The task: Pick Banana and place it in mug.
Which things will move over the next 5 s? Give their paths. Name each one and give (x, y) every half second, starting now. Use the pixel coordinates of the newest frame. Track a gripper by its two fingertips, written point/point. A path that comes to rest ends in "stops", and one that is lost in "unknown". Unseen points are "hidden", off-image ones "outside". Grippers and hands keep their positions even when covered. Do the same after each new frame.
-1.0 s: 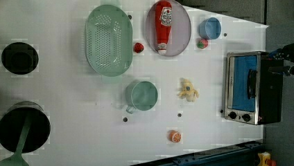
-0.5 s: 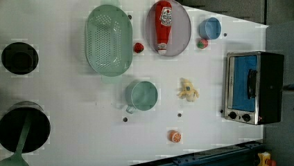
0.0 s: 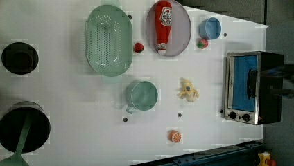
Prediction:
yellow plush peeled banana: (188, 90) (188, 90) (188, 91) (187, 94) (188, 94) (198, 92) (203, 94) (201, 99) (199, 104) (183, 102) (161, 104)
black robot gripper: (261, 73)/(269, 92) (204, 94)/(219, 99) (191, 95)/(195, 94) (184, 96)/(188, 96) (182, 94)/(185, 95) (193, 91)/(196, 91) (198, 92)/(201, 93) (195, 96)/(199, 98) (193, 101)/(197, 103) (177, 99)/(180, 101) (155, 102)/(158, 103)

